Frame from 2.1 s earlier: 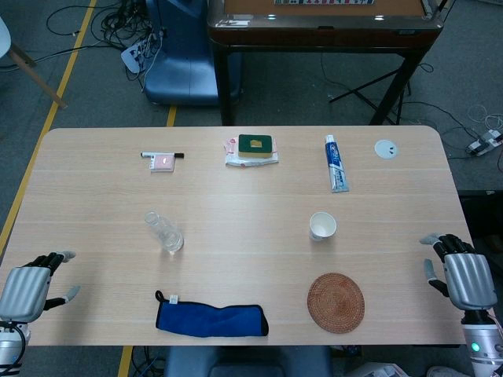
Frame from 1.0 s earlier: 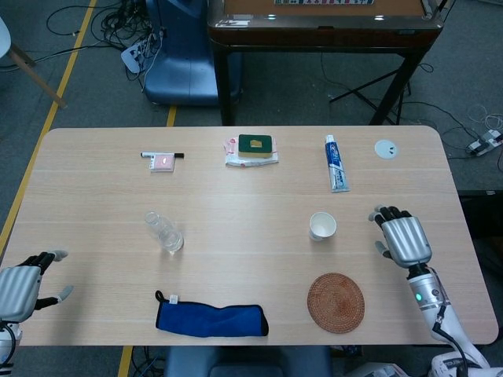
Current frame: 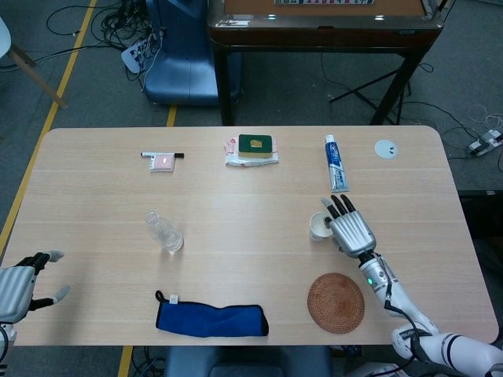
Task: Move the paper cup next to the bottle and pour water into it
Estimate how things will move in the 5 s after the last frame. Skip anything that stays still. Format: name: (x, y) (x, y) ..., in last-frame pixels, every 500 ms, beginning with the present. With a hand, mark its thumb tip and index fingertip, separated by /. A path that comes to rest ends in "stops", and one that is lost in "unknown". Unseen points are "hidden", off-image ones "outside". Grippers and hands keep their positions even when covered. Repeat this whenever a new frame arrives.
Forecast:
white paper cup: (322, 226) (319, 226) (304, 224) (274, 228) (248, 232) (229, 236) (224, 234) (216, 229) stops
left robot hand: (68, 287)/(63, 254) (68, 287)/(63, 254) (66, 287)/(61, 254) (64, 286)/(58, 254) (62, 286)/(57, 254) (61, 286)/(56, 254) (61, 286)/(56, 254) (64, 287)/(59, 255) (69, 288)/(65, 255) (79, 289)/(75, 253) (94, 282)/(90, 239)
right robot hand: (334, 239)/(325, 222) (329, 238)/(321, 223) (314, 236)/(305, 222) (284, 239)/(273, 225) (258, 244)/(247, 228) (240, 248)/(227, 231) (240, 250)/(222, 230) (246, 248)/(225, 226) (284, 244)/(265, 218) (353, 255)/(339, 225) (385, 274)/(377, 243)

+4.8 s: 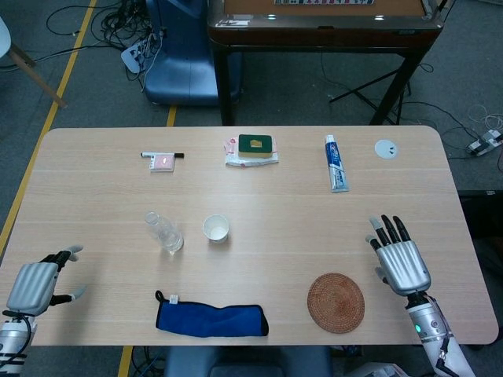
left robot hand: (85, 287)/(82, 248) (108, 273)/(101, 225) (133, 261)/(126, 213) (152, 257)/(144, 210) (166, 253)/(158, 208) (175, 250)/(167, 207) (179, 246)/(171, 210) (180, 244)/(172, 216) (180, 243)/(174, 216) (178, 242)/(174, 212) (173, 240)/(172, 211)
right robot hand: (376, 269)/(367, 238) (398, 282)/(391, 251) (401, 282)/(395, 252) (401, 283)/(395, 253) stops

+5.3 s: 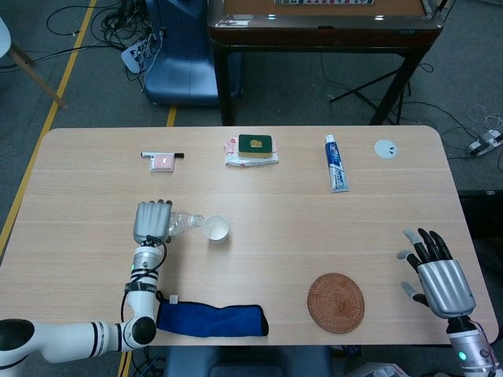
clear plastic bottle: (171, 225) (160, 224) (153, 226) (156, 228) (159, 227) (159, 225) (158, 222) (159, 219) (158, 218) (159, 219) (161, 224)
left robot hand: (170, 239)/(171, 210) (159, 237)/(159, 209) (154, 238)/(154, 210) (157, 240)/(157, 212) (160, 240)/(161, 212) (161, 238)/(162, 210) (161, 235)/(161, 207) (162, 233)/(163, 205) (161, 232)/(162, 204) (162, 233)/(162, 205) (164, 238)/(164, 210)

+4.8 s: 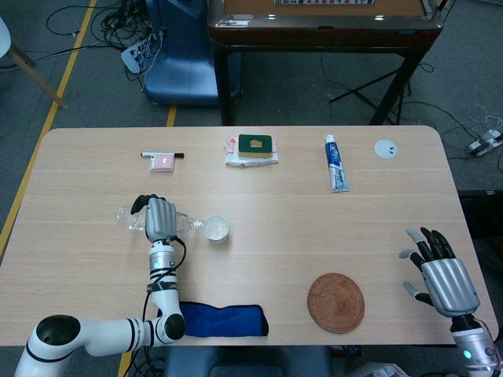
clear plastic bottle: (160, 221) (163, 230) (165, 227) (168, 219) (158, 215) (156, 213) (156, 214) (149, 216) stops
left robot hand: (163, 235)/(163, 207) (167, 242)/(167, 215) (169, 239)/(168, 212) (167, 233)/(164, 206) (160, 231)/(153, 200) (163, 229)/(153, 199) (167, 227)/(154, 199) (163, 226)/(147, 200) stops

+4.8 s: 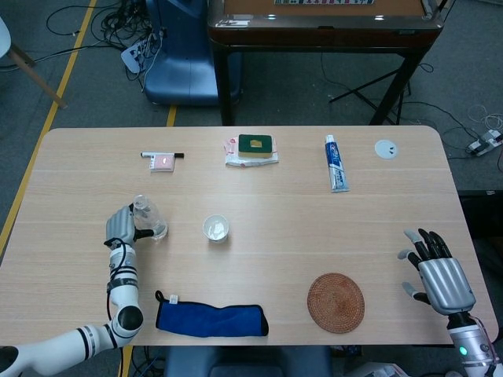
clear plastic bottle: (151, 218) (151, 219) (152, 220) (154, 221) (154, 223) (155, 225) stops
left robot hand: (164, 227)/(146, 200) (164, 229)/(144, 198) (165, 231)/(143, 196) (165, 232)/(142, 196) (164, 234)/(142, 196) (163, 238)/(143, 199) (163, 241)/(144, 203) (163, 247)/(145, 206) (149, 249)/(132, 206) (132, 257)/(120, 210) (104, 277)/(101, 227)

